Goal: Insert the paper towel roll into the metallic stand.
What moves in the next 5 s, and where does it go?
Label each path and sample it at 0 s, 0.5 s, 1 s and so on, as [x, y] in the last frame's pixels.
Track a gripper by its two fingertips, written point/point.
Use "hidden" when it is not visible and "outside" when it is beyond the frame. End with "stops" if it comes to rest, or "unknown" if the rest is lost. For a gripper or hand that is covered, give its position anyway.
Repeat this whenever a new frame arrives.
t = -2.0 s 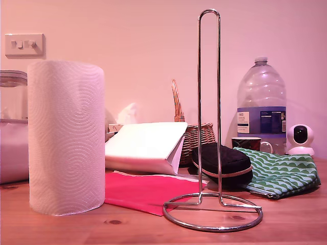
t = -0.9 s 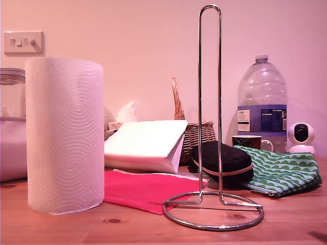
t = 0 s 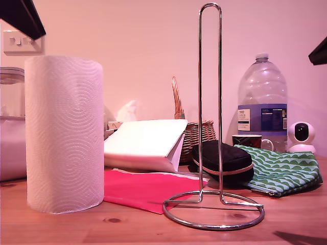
left gripper: [37, 39]/[44, 35] [63, 54]/[69, 50] [59, 76]/[66, 73] [70, 21]/[75, 14] [57, 8]/[50, 6] [71, 22]/[65, 18] [63, 48]/[62, 37] [69, 63]/[66, 55] [72, 85]/[67, 76] [75, 91]/[70, 81] [76, 90]/[72, 83]
right gripper: [310, 57]/[313, 64] [305, 58]/[309, 66] [302, 57]/[306, 65] stops

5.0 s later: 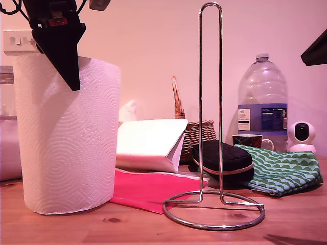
white paper towel roll: [68, 134] [72, 132] [76, 130] [80, 128] [82, 127] [84, 126] [86, 126] [87, 125] [87, 125] [88, 114] [98, 57]
metal paper towel stand: [212, 120] [212, 120] [212, 120] [212, 120] [212, 120] [212, 120] [212, 120] [212, 119] [209, 117] [197, 116] [190, 119]
left gripper: [76, 90]/[72, 83] [80, 88]/[76, 82] [85, 87]/[81, 82] [88, 86]/[84, 81] [91, 85]/[87, 81] [93, 84]/[89, 80] [94, 84]/[90, 80] [95, 84]/[91, 80] [95, 84]/[91, 80] [94, 84]/[90, 80] outside
right gripper: [301, 57]/[306, 65] [277, 76]/[284, 83] [252, 96]/[262, 102] [233, 120]/[242, 125] [222, 145]/[228, 147] [213, 162]/[219, 161] [204, 183]/[210, 179] [199, 192]/[203, 187] [196, 189]/[199, 187] [183, 189]/[185, 186] [177, 194]/[180, 191]

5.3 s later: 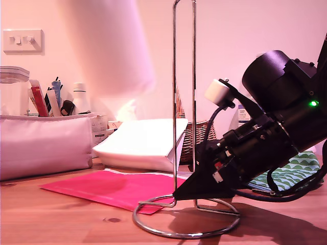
white paper towel roll: [105, 23] hidden hidden hidden hidden hidden hidden hidden hidden [153, 0] [151, 0]
metal paper towel stand: [185, 120] [184, 120] [181, 120] [177, 120] [174, 119] [178, 119] [180, 119] [176, 119] [175, 119] [174, 119] [167, 116]
right gripper: [174, 197]/[177, 194] [172, 197]/[175, 194] [170, 195]/[173, 192] [166, 194]/[169, 191] [163, 193]/[167, 190] [168, 192]/[171, 189] [171, 191]/[174, 188] [166, 193]/[169, 190] [165, 194]/[168, 191] [167, 194]/[171, 191] [178, 187]/[183, 185]

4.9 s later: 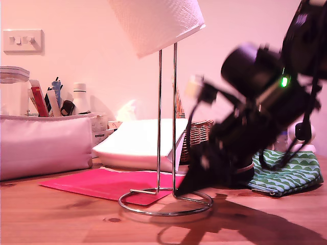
white paper towel roll: [151, 0] [153, 0] [151, 0] [151, 0] [150, 0] [149, 0] [150, 0] [151, 0] [155, 0] [157, 0] [159, 0]
metal paper towel stand: [167, 115] [168, 117] [167, 118] [167, 118] [167, 119] [167, 120] [167, 120] [168, 120] [170, 120] [172, 120] [174, 120]
right gripper: [176, 193]/[180, 191] [186, 161]/[193, 161] [216, 126]/[224, 128] [221, 117]/[230, 119] [221, 117]/[230, 119] [213, 103]/[222, 106] [193, 64]/[204, 72] [184, 34]/[197, 54] [183, 11]/[194, 40] [182, 0]/[191, 30] [182, 4]/[193, 35]

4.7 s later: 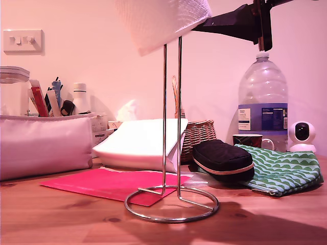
white paper towel roll: [157, 0] [159, 0] [160, 0] [161, 2] [166, 5] [167, 5] [168, 32] [169, 59] [167, 70] [162, 74] [162, 81]
metal paper towel stand: [172, 120] [175, 120] [178, 120] [180, 120] [187, 120] [185, 120] [181, 120] [177, 120] [172, 120] [167, 120] [167, 119]
left gripper: outside outside outside outside outside outside outside outside [184, 13]/[179, 11] [181, 20]/[176, 19] [181, 32]/[176, 30]
right gripper: [181, 0]/[191, 29] [182, 6]/[195, 39] [183, 14]/[198, 48] [184, 24]/[199, 59] [191, 41]/[208, 75] [208, 72]/[231, 105] [224, 91]/[250, 121] [240, 109]/[269, 137] [250, 118]/[281, 143] [258, 121]/[288, 146] [263, 124]/[292, 149]

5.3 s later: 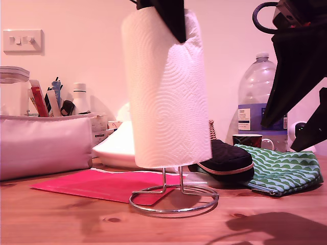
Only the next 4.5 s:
white paper towel roll: [167, 88] [171, 95] [174, 99] [177, 103] [188, 127] [184, 126] [184, 128] [190, 131] stops
metal paper towel stand: [170, 118] [173, 117] [176, 116] [178, 115] [183, 115] [180, 115] [180, 116] [184, 117] stops
pink padded envelope: [113, 186] [108, 186] [103, 187] [99, 188] stops
left gripper: [183, 42]/[178, 40] [188, 50]/[182, 48] [190, 53]/[184, 51] [193, 55]/[186, 54] [204, 51]/[179, 57] [199, 50]/[176, 55] [193, 51]/[172, 53] [191, 53]/[171, 54] outside outside
right gripper: [264, 125]/[293, 149] [264, 125]/[293, 149] [264, 125]/[293, 149] [264, 125]/[293, 149] [262, 122]/[290, 147] [261, 122]/[290, 147] [260, 122]/[289, 146] [257, 120]/[285, 144] [251, 107]/[273, 123] [245, 79]/[250, 78]

